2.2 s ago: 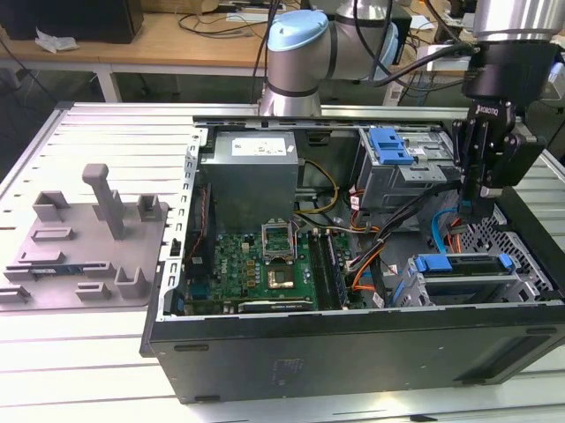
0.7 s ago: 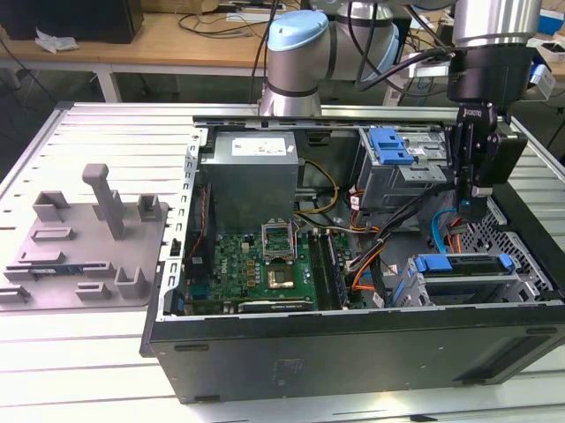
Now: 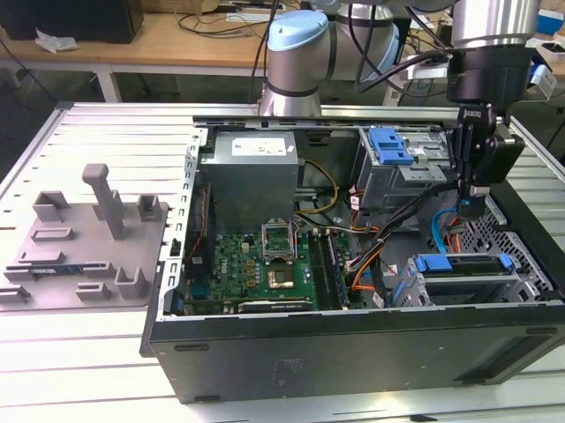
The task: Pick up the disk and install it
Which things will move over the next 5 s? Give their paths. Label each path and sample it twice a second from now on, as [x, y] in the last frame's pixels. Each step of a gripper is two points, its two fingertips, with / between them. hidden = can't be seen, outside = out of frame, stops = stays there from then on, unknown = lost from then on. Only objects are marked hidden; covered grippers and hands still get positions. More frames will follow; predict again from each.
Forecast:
black SATA power connector with colored wires: [465, 219] [464, 220] [464, 220] [467, 218] [469, 216] [471, 215] [476, 218] [480, 221] [484, 224] [485, 228] [486, 233]
gripper: [465, 209]/[473, 215] [466, 212]/[468, 214] [471, 212]/[474, 214] [477, 211]/[480, 212] [479, 206]/[482, 207] [474, 202]/[476, 204] [476, 199]/[478, 201] [484, 208]/[487, 211] [489, 218]/[491, 221] [493, 230]/[496, 233] [489, 231]/[492, 235]

